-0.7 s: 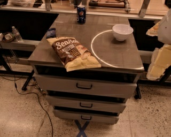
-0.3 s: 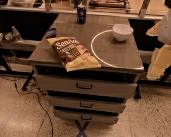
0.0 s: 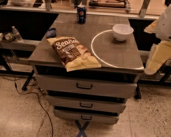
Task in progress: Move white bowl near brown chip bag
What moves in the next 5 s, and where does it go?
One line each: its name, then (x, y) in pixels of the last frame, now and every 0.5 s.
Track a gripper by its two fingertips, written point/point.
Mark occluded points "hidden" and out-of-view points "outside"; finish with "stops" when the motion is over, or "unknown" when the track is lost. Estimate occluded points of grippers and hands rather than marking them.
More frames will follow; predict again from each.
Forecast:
white bowl: (122, 32) (122, 32) (122, 32) (122, 32) (122, 32) (122, 32) (123, 33) (123, 33) (119, 32) (111, 33) (100, 37)
robot gripper with yellow fingers: (148, 72)/(145, 31) (140, 60)/(139, 22) (133, 52)/(135, 19) (126, 46)/(132, 17) (121, 45)/(129, 20) (117, 45)/(126, 25) (117, 42)/(123, 31) (119, 37)/(121, 34) (116, 37)/(118, 33) (109, 39)/(110, 35) (99, 43)/(101, 38)

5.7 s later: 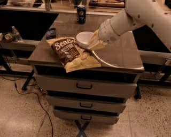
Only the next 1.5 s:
white bowl: (87, 41) (91, 43) (92, 44) (93, 44)
robot gripper with yellow fingers: (88, 48)/(89, 43) (88, 56)/(85, 40) (95, 54)/(94, 28) (103, 49)/(105, 17)

